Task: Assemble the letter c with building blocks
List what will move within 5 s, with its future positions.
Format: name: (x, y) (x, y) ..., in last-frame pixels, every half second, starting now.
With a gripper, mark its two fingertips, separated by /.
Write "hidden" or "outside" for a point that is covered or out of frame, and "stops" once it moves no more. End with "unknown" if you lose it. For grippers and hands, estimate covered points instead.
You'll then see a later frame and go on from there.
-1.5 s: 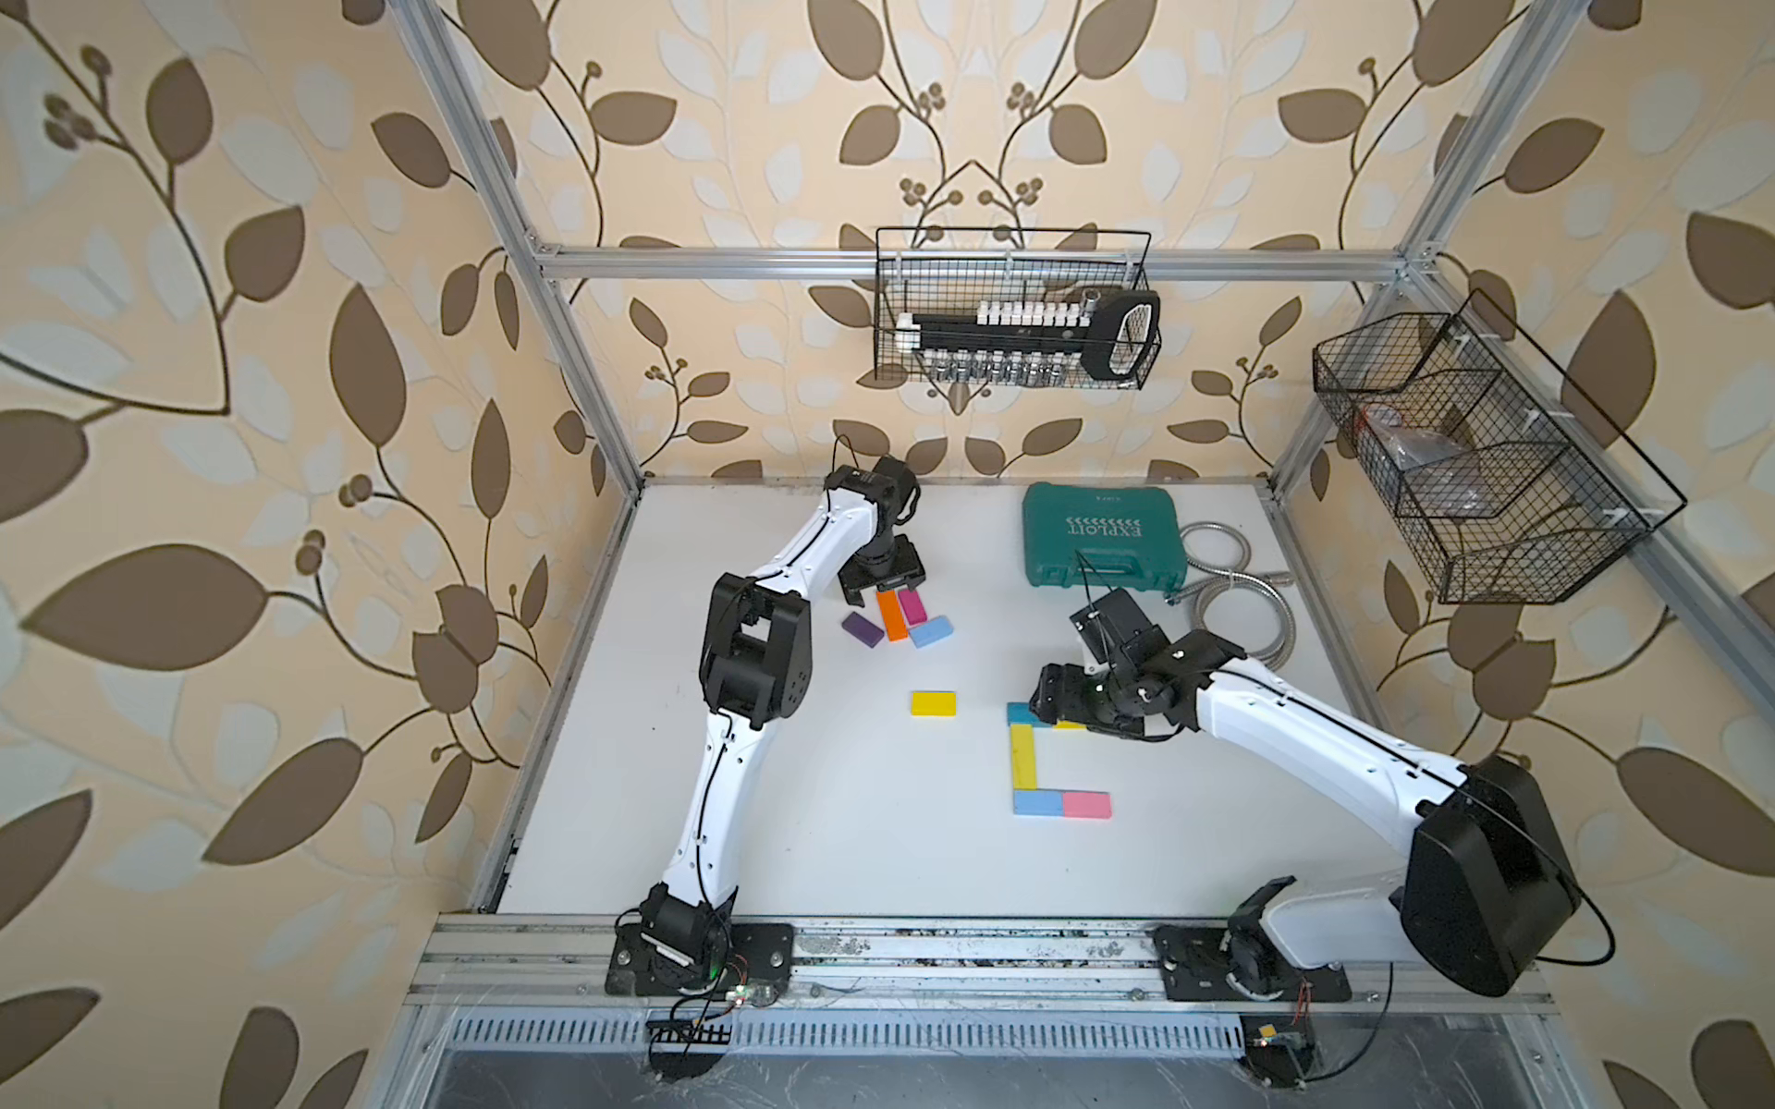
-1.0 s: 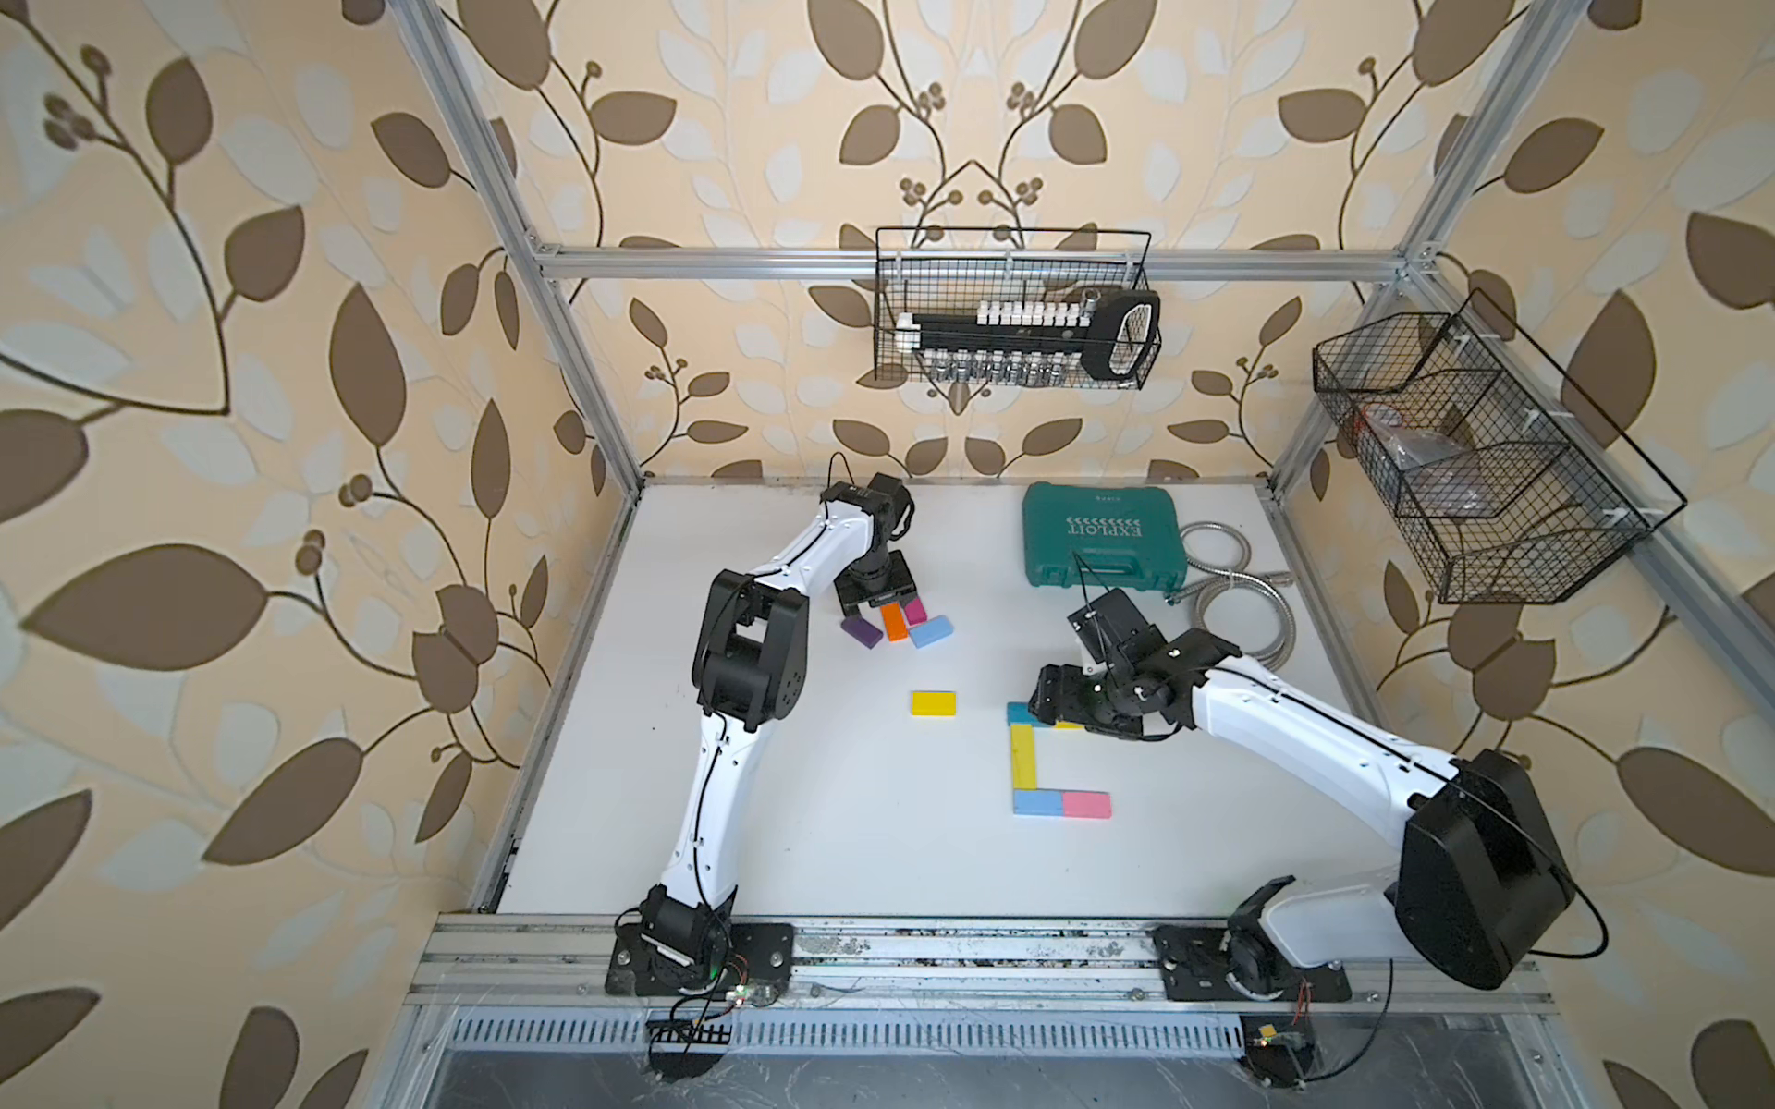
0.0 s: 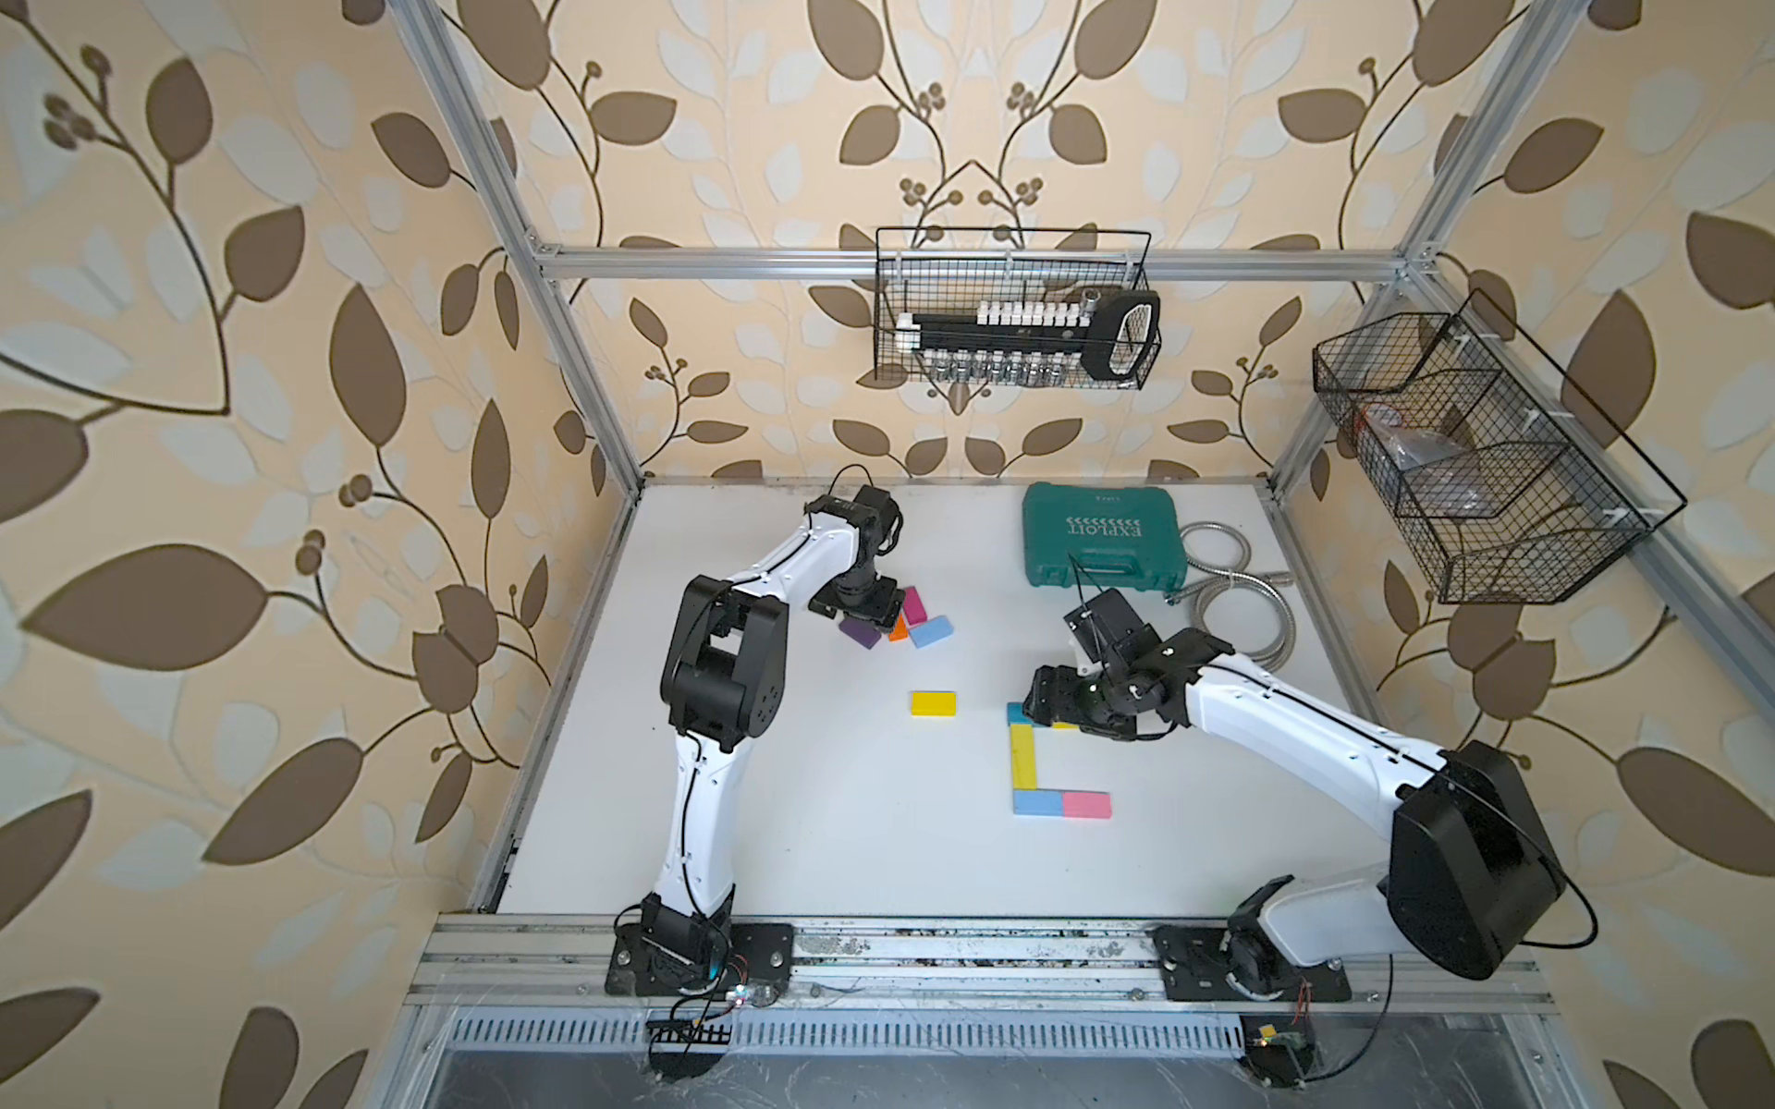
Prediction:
purple block: (862, 629) (862, 629) (862, 629) (857, 632) (870, 614) (874, 650) (875, 687) (873, 701) stops
robot's left gripper: (838, 616)/(887, 630) (838, 618)/(886, 634) (840, 625)/(884, 640) (838, 631)/(876, 642) (856, 617)/(900, 611) (923, 665)/(968, 657) (851, 689)/(895, 683) (852, 704)/(895, 698) (856, 705)/(900, 698) (852, 708)/(907, 699) (849, 705)/(909, 681)
robot's right gripper: (1027, 711)/(1083, 723) (1027, 709)/(1083, 721) (1027, 709)/(1083, 721) (1028, 710)/(1084, 722) (1032, 704)/(1088, 717) (1064, 718)/(1120, 734) (1057, 725)/(1111, 741) (1023, 720)/(1077, 731) stops

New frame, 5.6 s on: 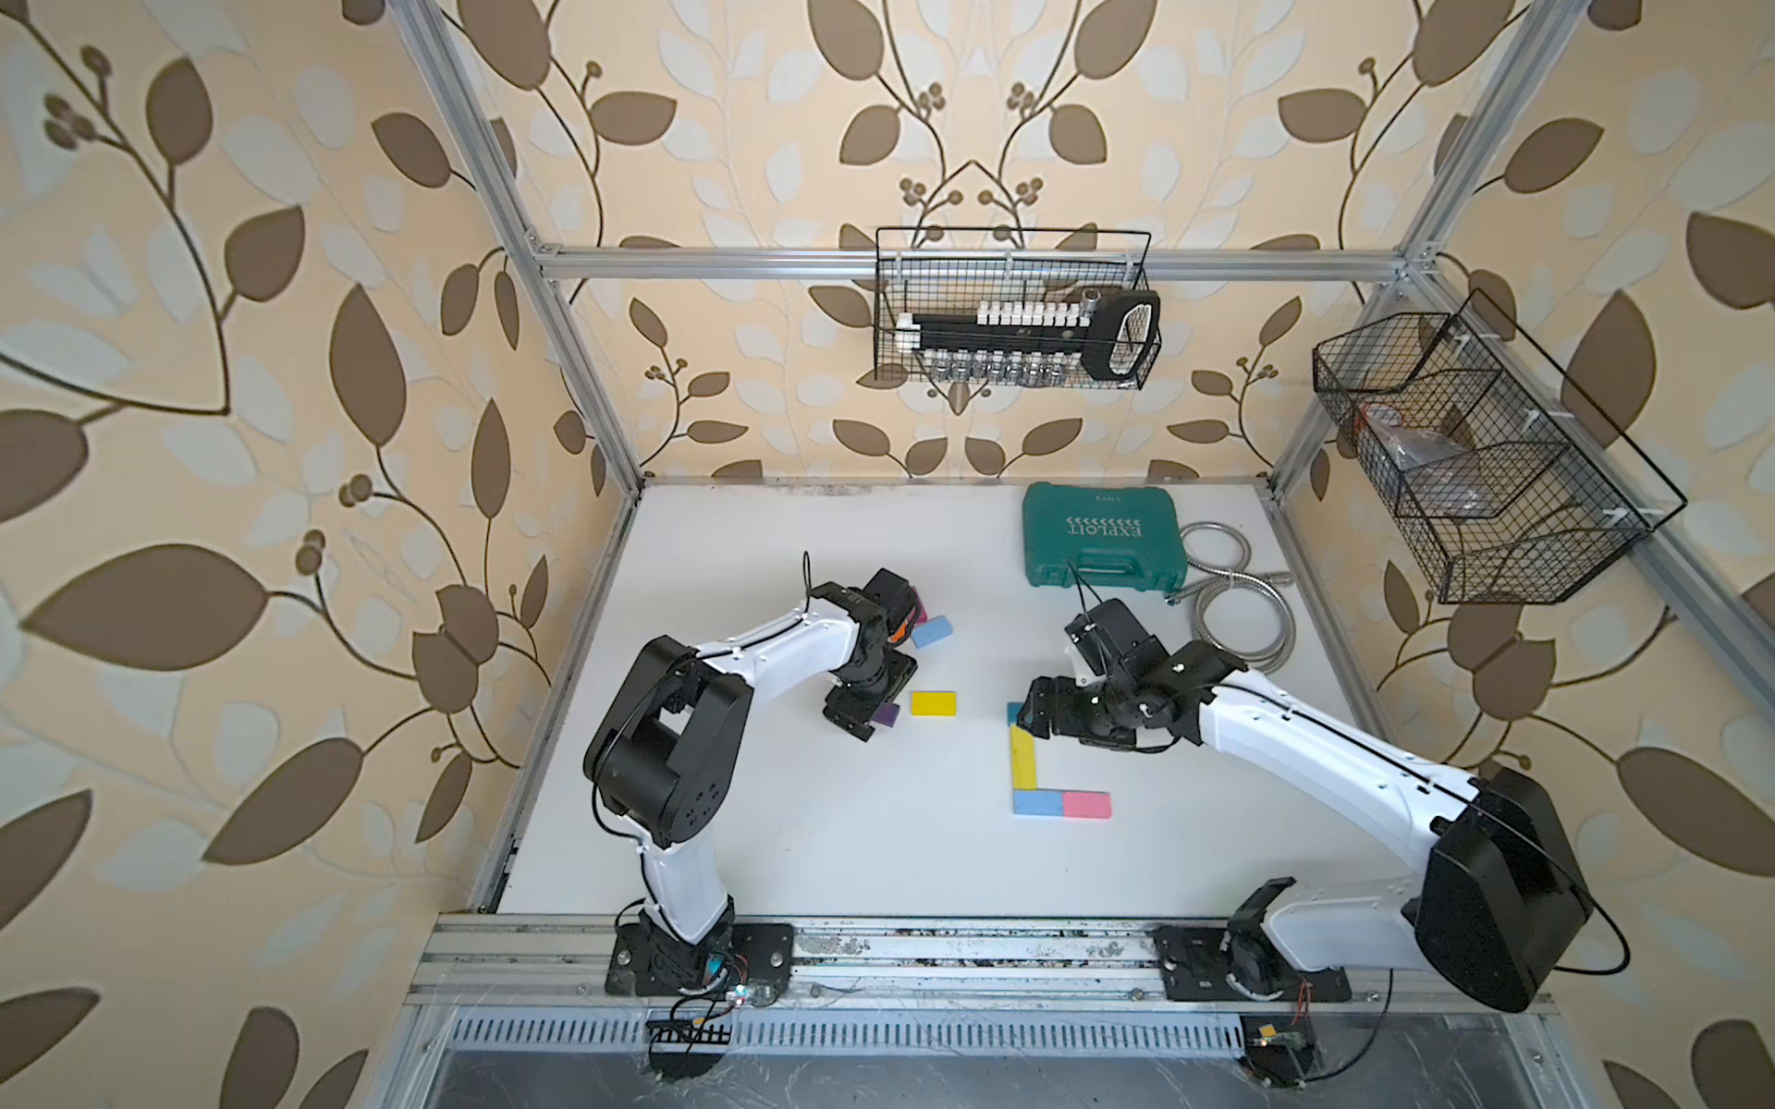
robot's left gripper: (866, 734)/(897, 690) (871, 734)/(894, 696) (884, 723)/(895, 700) (891, 721)/(900, 700) (897, 721)/(915, 676) (853, 678)/(901, 633) (849, 677)/(907, 652) (858, 692)/(914, 664) (871, 696)/(923, 663) (853, 713)/(906, 676) (879, 730)/(934, 690)

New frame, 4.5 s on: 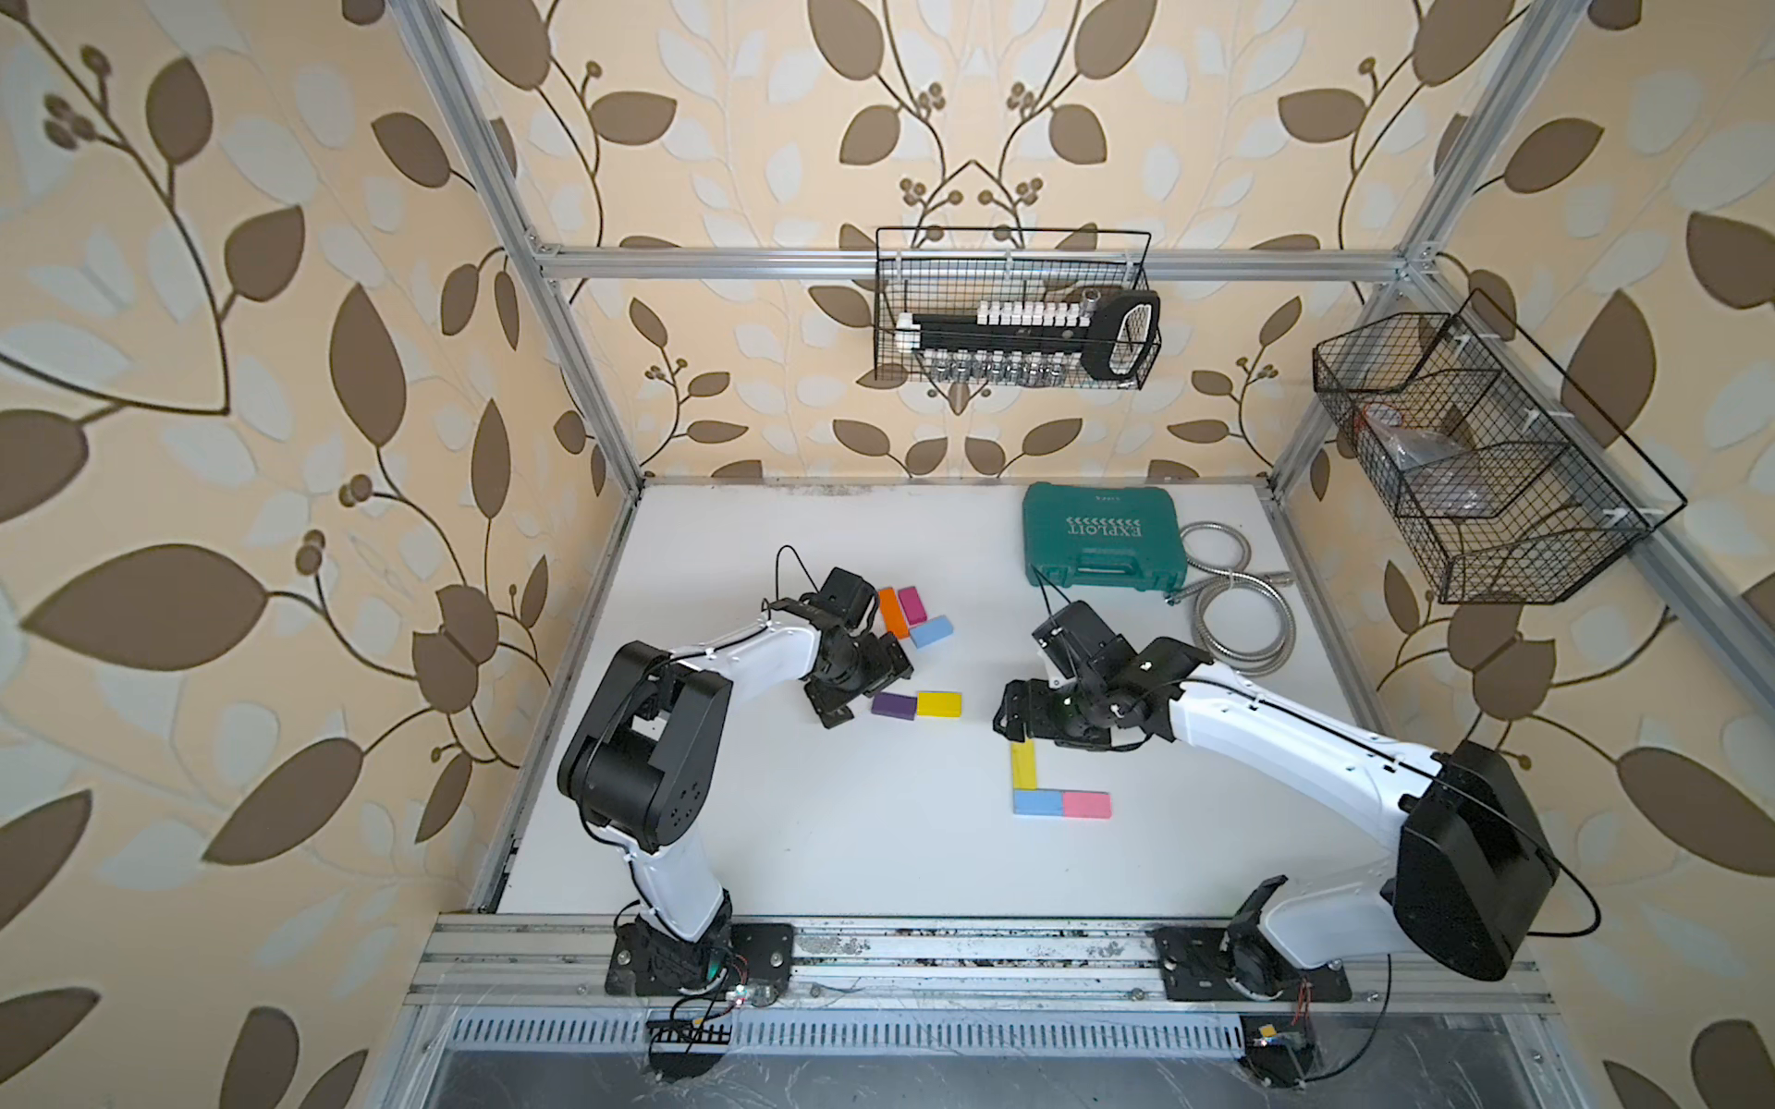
robot's left gripper: (853, 713)/(906, 676) (879, 730)/(934, 690) (896, 737)/(948, 695) (905, 723)/(956, 681) (909, 716)/(960, 675) (899, 713)/(952, 674) (895, 709)/(947, 669) (854, 666)/(905, 623) (855, 679)/(904, 638) (870, 681)/(914, 636) (873, 683)/(914, 636)
robot's right gripper: (998, 726)/(1054, 733) (992, 725)/(1049, 733) (991, 725)/(1047, 732) (990, 725)/(1046, 732) (990, 726)/(1046, 733) (976, 730)/(1032, 735) (949, 738)/(1005, 740) (924, 730)/(979, 732) (928, 719)/(982, 724) (920, 704)/(971, 713) (909, 701)/(958, 713)

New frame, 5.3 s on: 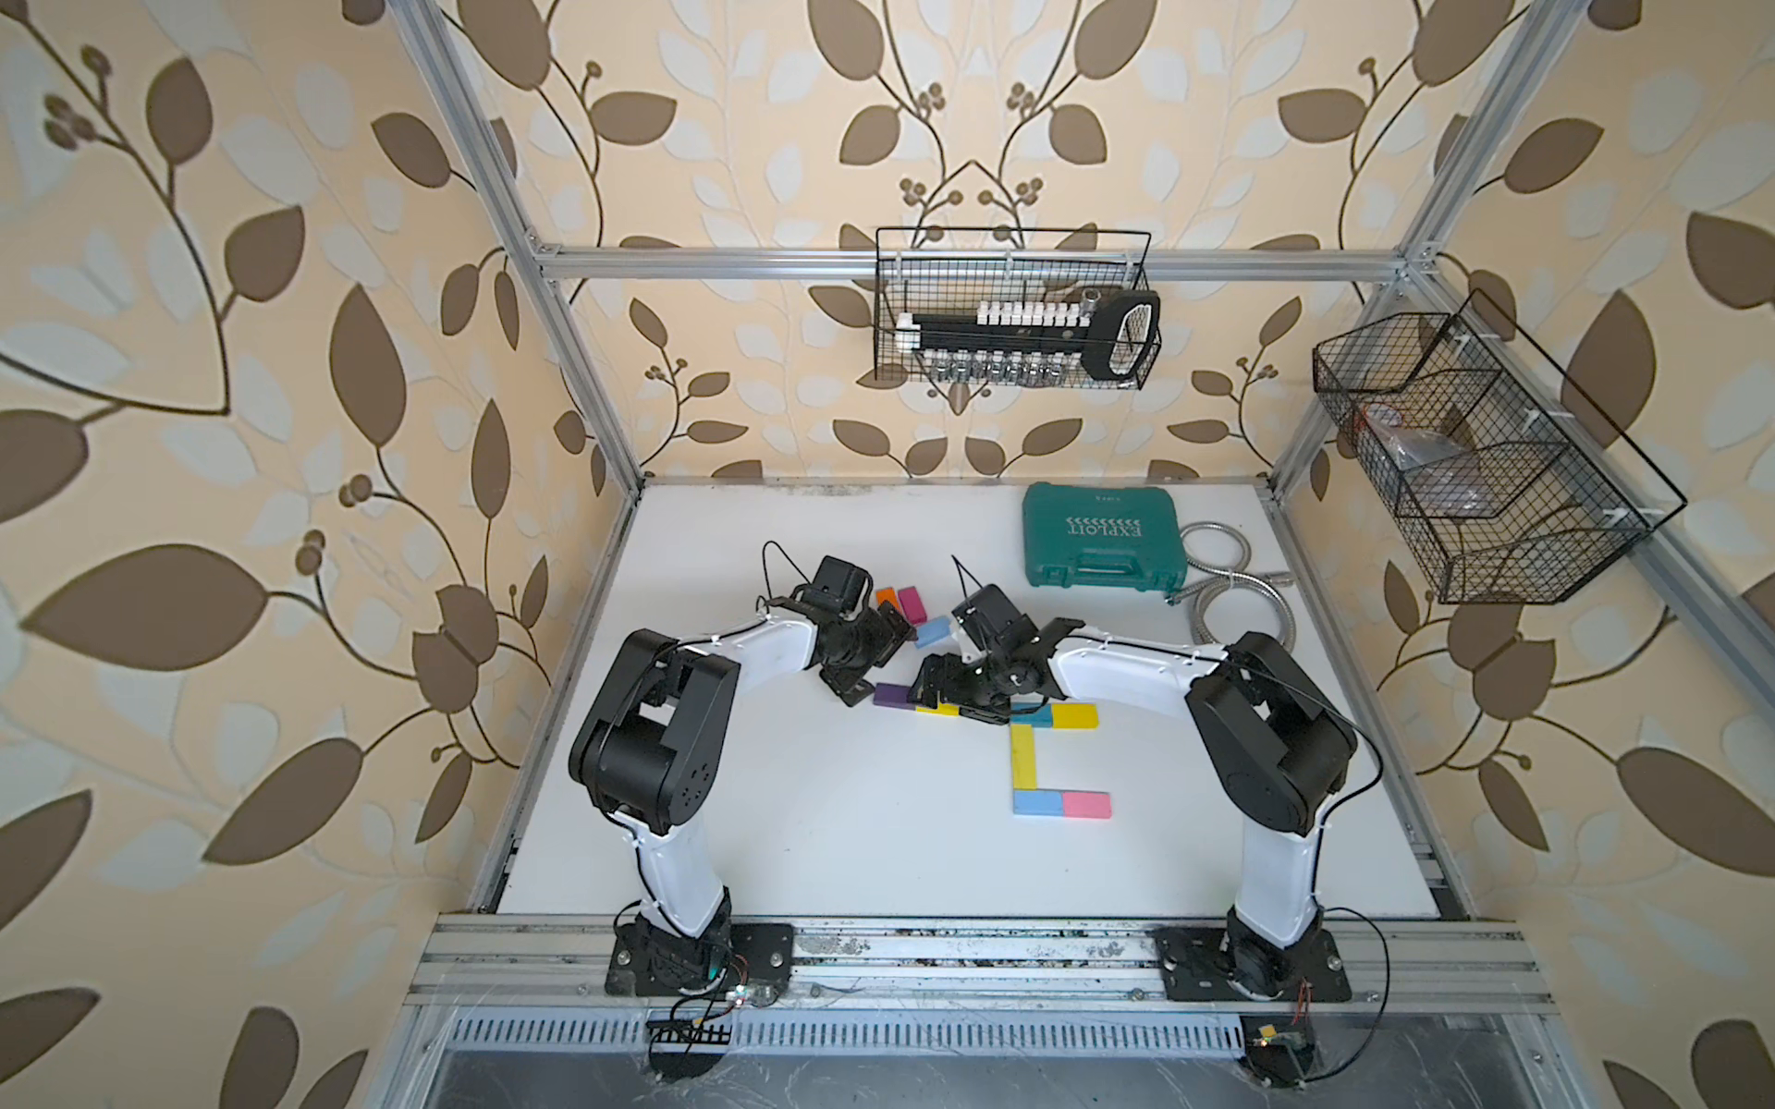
long orange block: (890, 613) (890, 613) (890, 613) (890, 613) (890, 613) (890, 613) (889, 614) (882, 615) (876, 617) (868, 615) (852, 627)
robot's left gripper: (876, 687)/(916, 639) (876, 690)/(916, 642) (875, 691)/(915, 642) (871, 693)/(913, 644) (863, 674)/(908, 628) (846, 606)/(897, 577) (857, 630)/(909, 608) (842, 641)/(892, 625) (865, 615)/(890, 609) (864, 610)/(879, 607) (844, 626)/(863, 622)
robot's right gripper: (911, 698)/(959, 711) (913, 692)/(960, 706) (914, 690)/(961, 704) (915, 689)/(962, 703) (926, 686)/(973, 700) (942, 641)/(991, 653) (991, 666)/(1042, 681) (994, 663)/(1045, 677) (1002, 669)/(1051, 684) stops

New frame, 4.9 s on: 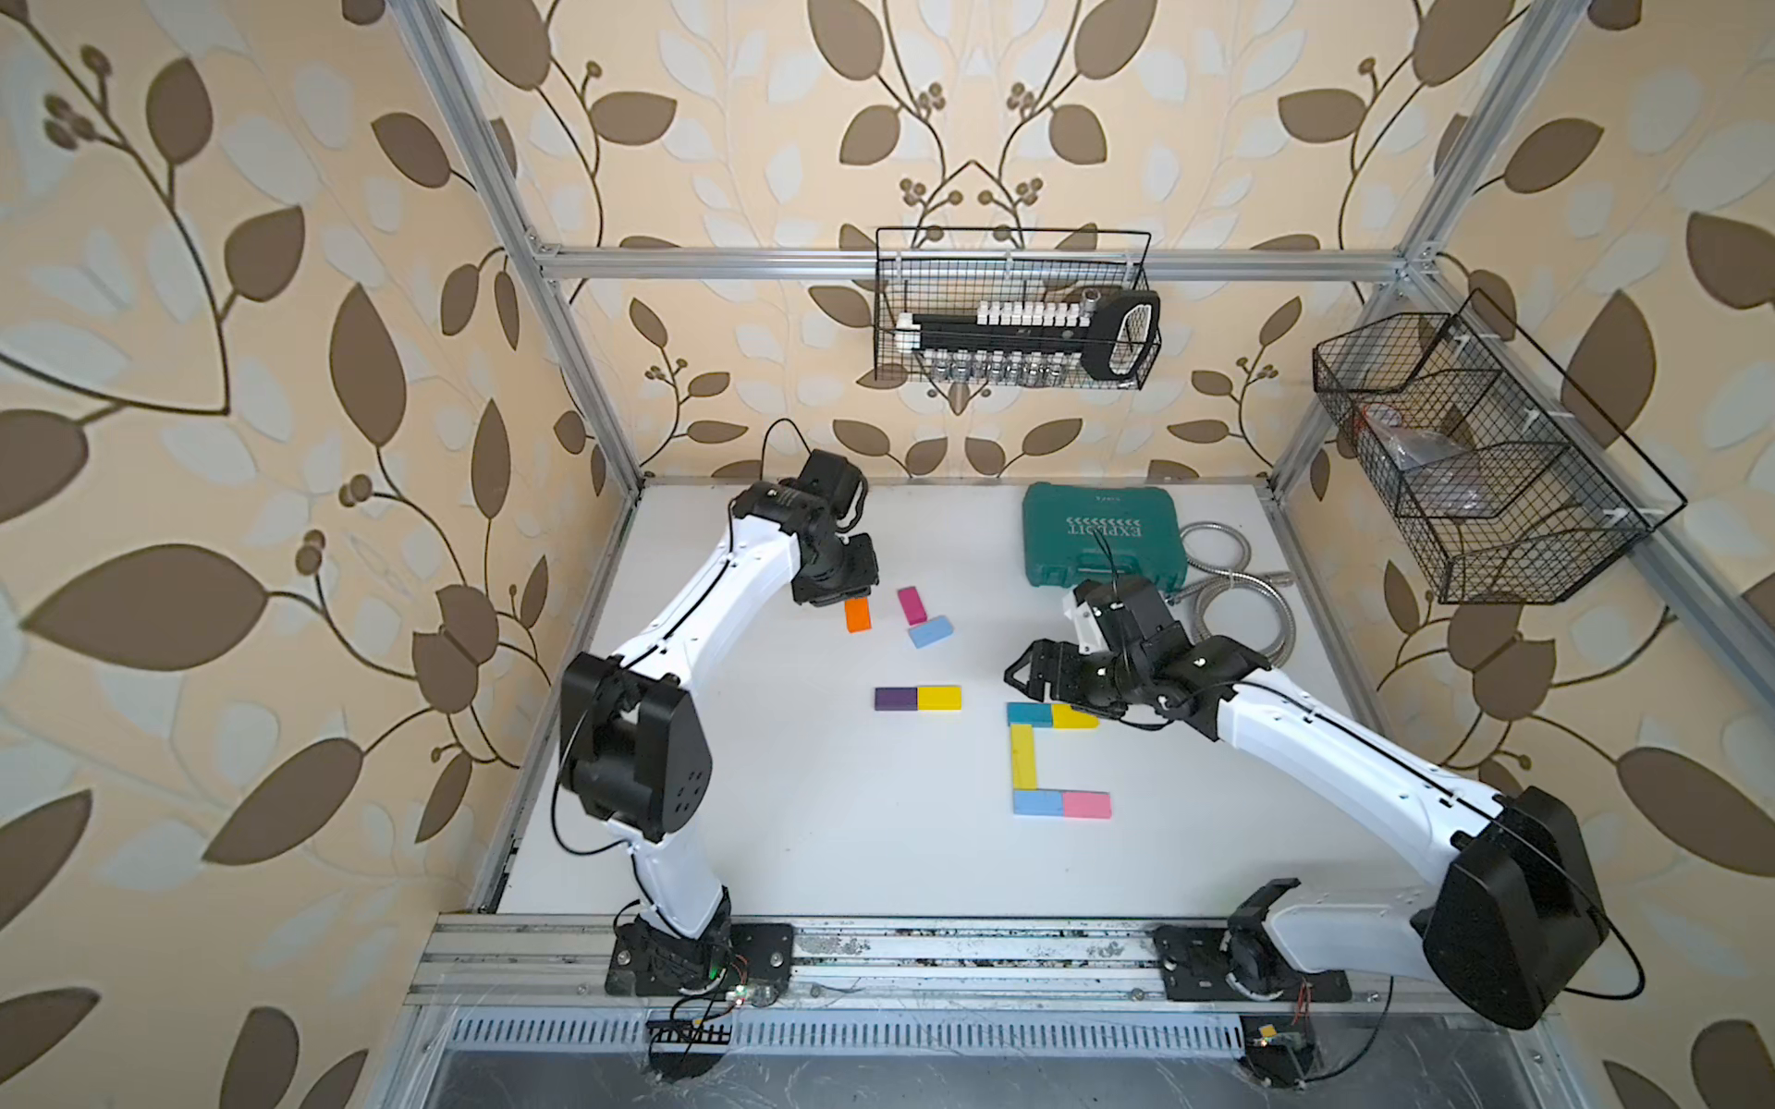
long orange block: (854, 602) (843, 729) (860, 793) (868, 787) (872, 780) (877, 772) (880, 766) (882, 762) (882, 762) hidden hidden
robot's left gripper: (850, 595)/(868, 591) (836, 716)/(856, 712) (849, 782)/(868, 778) (860, 777)/(879, 775) (858, 779)/(876, 780) (864, 766)/(882, 768) (876, 753)/(894, 755) (867, 753)/(905, 755) (852, 742)/(914, 740) (865, 822)/(929, 806) (884, 818)/(946, 801)

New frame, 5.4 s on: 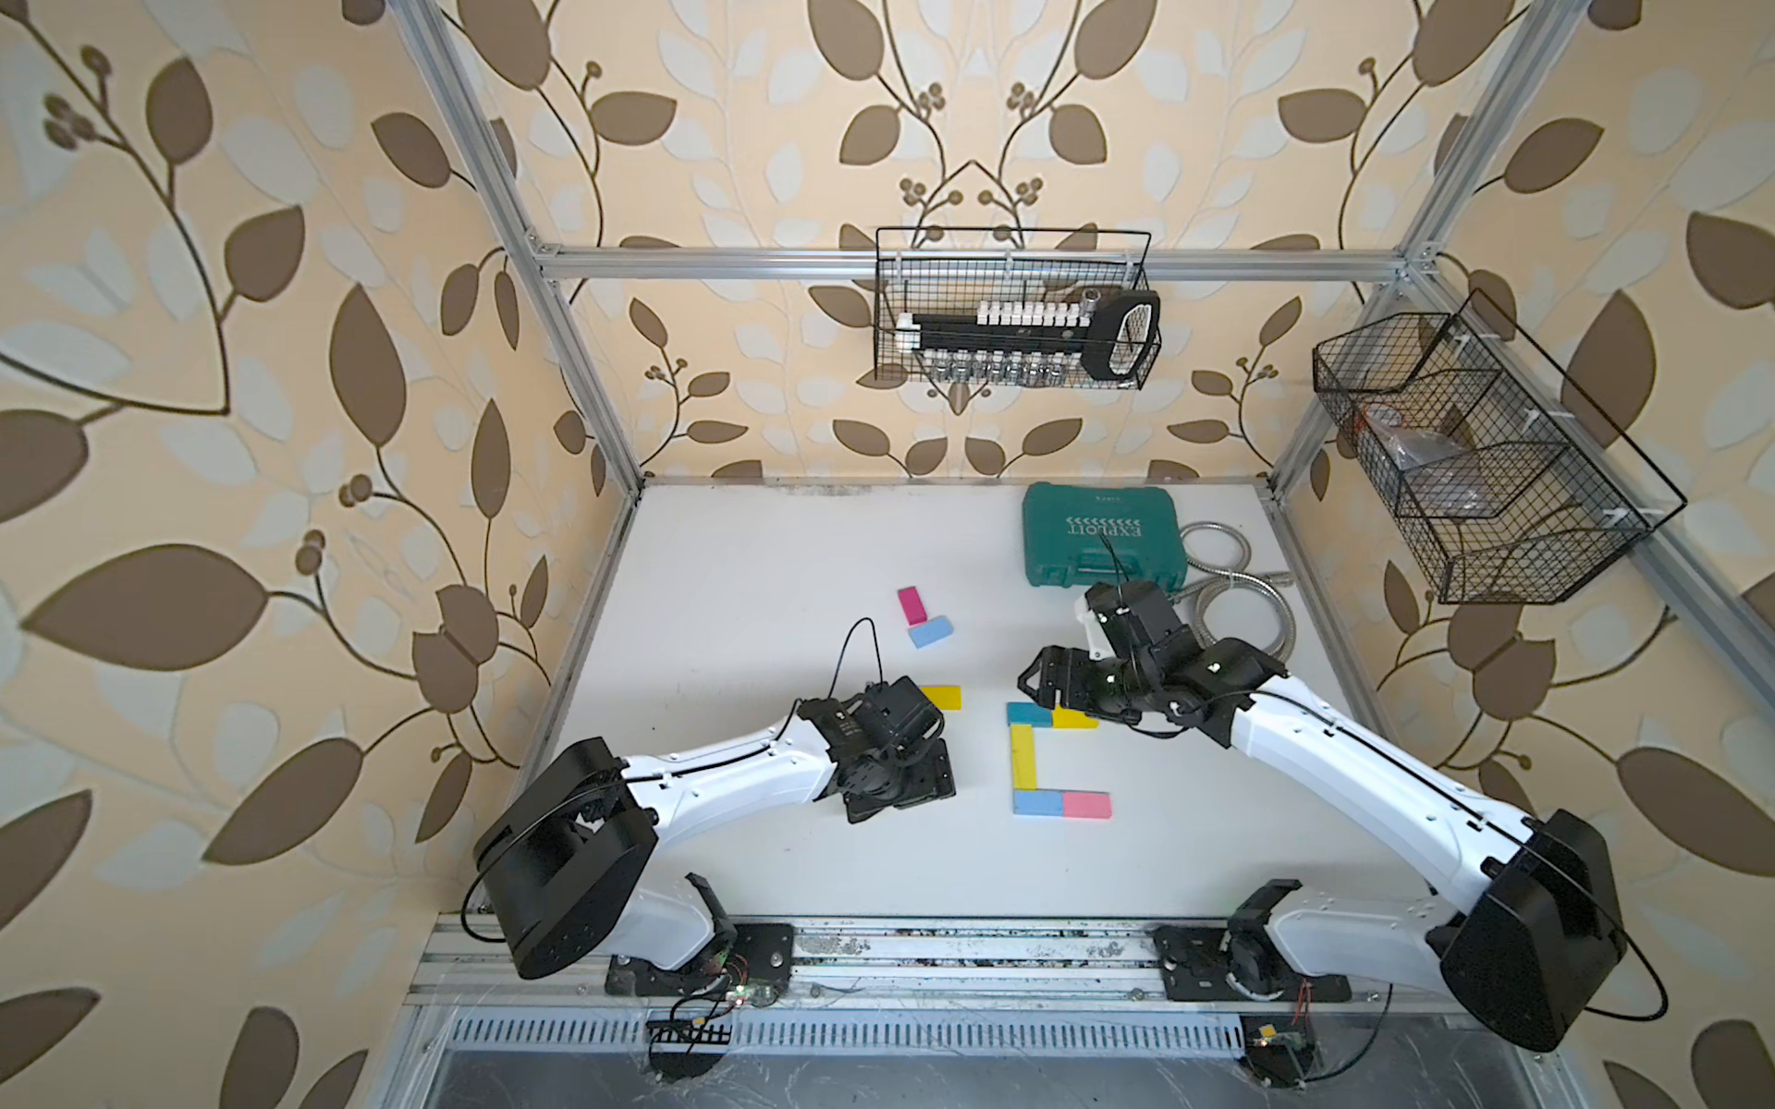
robot's left gripper: (886, 802)/(949, 784) (889, 802)/(951, 783) (886, 810)/(948, 789) (884, 799)/(945, 777) (888, 789)/(948, 765) (888, 784)/(947, 760) (890, 777)/(949, 754) (840, 719)/(893, 685) (781, 699)/(828, 657) stops
robot's right gripper: (1022, 683)/(1077, 696) (1024, 682)/(1078, 695) (1024, 681)/(1078, 695) (1025, 684)/(1079, 697) (1025, 686)/(1080, 700) (1025, 688)/(1080, 701) (1026, 689)/(1080, 703) (987, 718)/(1042, 727) (896, 747)/(951, 753) (858, 744)/(911, 755) (847, 740)/(900, 751)

